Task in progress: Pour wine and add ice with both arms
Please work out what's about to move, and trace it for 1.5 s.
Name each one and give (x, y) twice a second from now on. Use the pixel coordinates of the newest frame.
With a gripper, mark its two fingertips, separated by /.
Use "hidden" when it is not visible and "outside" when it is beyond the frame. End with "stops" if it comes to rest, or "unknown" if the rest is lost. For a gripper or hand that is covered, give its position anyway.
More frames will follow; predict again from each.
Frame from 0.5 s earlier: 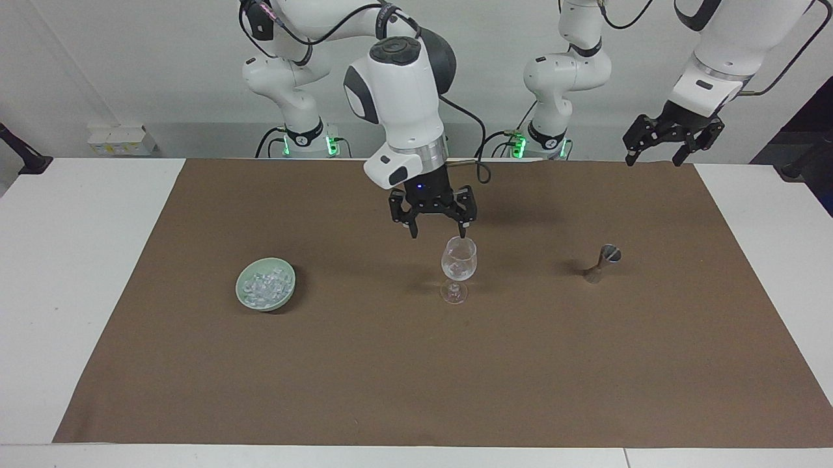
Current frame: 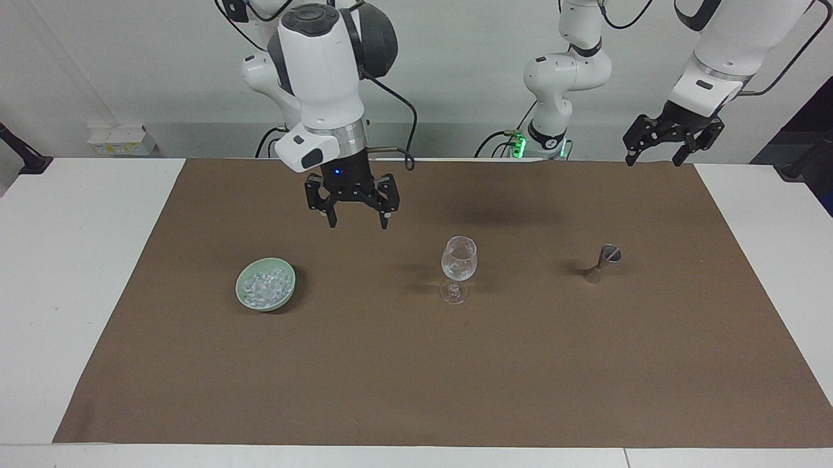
robot's right gripper: (334, 223)/(381, 225) (262, 194)/(310, 194) (220, 183)/(268, 184) (208, 180)/(255, 182)

